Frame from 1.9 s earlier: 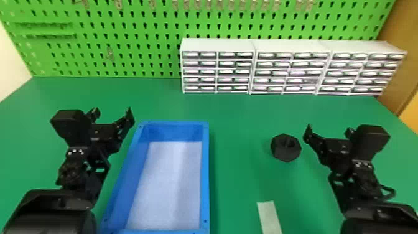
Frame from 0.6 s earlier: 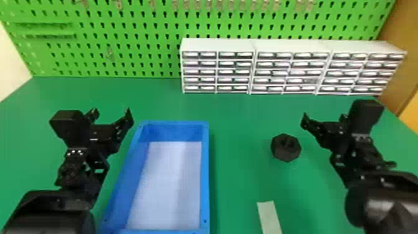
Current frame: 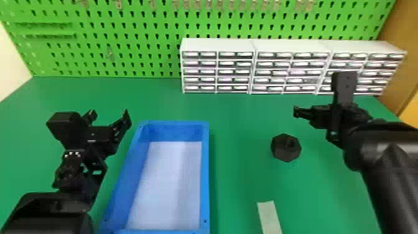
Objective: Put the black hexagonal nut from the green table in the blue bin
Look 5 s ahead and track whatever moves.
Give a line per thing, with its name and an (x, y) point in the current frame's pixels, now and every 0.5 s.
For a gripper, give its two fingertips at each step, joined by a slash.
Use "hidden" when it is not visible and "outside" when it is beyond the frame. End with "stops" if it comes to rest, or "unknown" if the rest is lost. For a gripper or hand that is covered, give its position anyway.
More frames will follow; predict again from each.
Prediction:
black hexagonal nut: (286, 148) (286, 148) (286, 148) (286, 148) (286, 148) (287, 148) (288, 147) (289, 147) (289, 143) (293, 133) (294, 114)
robot's right gripper: (296, 108)/(327, 107) (295, 117)/(323, 115) (295, 123)/(321, 120) (292, 132)/(319, 127) (288, 137)/(314, 132) (287, 141)/(313, 137) (287, 144)/(310, 141) (291, 145)/(301, 144) (292, 145)/(299, 144) (298, 131)/(304, 130) (301, 113)/(306, 113)

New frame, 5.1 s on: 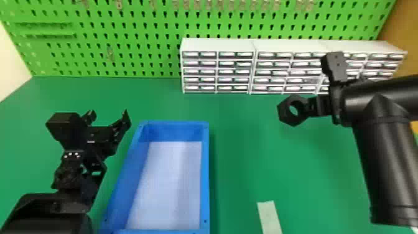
black hexagonal nut: (293, 110) (280, 93) (242, 96) (203, 99) (182, 126) (160, 154) (159, 172) (160, 179) (162, 173) (158, 180) (158, 180)
robot's right gripper: (300, 108)/(305, 108) (285, 91)/(290, 90) (253, 88)/(258, 87) (208, 94)/(213, 91) (176, 120)/(181, 116) (164, 146)/(168, 141) (161, 167)/(165, 162) (164, 171)/(167, 166) (162, 176)/(173, 162) (163, 176)/(178, 157) (172, 152)/(187, 135)

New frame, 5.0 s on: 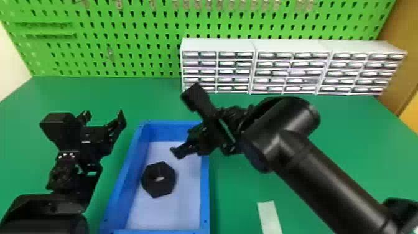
robot's left gripper: (89, 111)/(120, 110) (93, 110)/(123, 110) (93, 110)/(124, 110) (93, 110)/(124, 109) (96, 108)/(126, 107) (98, 107)/(129, 107) (101, 110)/(131, 110) (103, 110)/(133, 110) (104, 110)/(133, 109) (103, 112)/(132, 111) (101, 112)/(131, 112)
robot's right gripper: (172, 152)/(187, 135) (199, 107)/(217, 95) (228, 80)/(248, 73) (252, 75)/(274, 70) (276, 88)/(300, 87) (289, 103)/(314, 104) (291, 112)/(316, 114) (289, 113)/(315, 114) (287, 114)/(313, 115) stops

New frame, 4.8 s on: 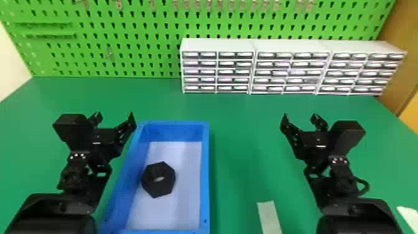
robot's left gripper: (101, 112)/(131, 112) (101, 112)/(130, 112) (101, 112)/(131, 111) (101, 111)/(131, 110) (102, 110)/(132, 110) (104, 109)/(134, 109) (105, 106)/(135, 107) (103, 106)/(133, 106) (103, 107)/(133, 107) (105, 102)/(135, 103) (106, 104)/(135, 104)
robot's right gripper: (287, 114)/(312, 114) (285, 114)/(310, 115) (285, 113)/(310, 114) (284, 112)/(310, 113) (284, 112)/(309, 112) (283, 113)/(309, 113) (281, 112)/(306, 112) (279, 113)/(304, 113) (278, 114)/(303, 113) (279, 110)/(304, 110) (281, 111)/(306, 111)

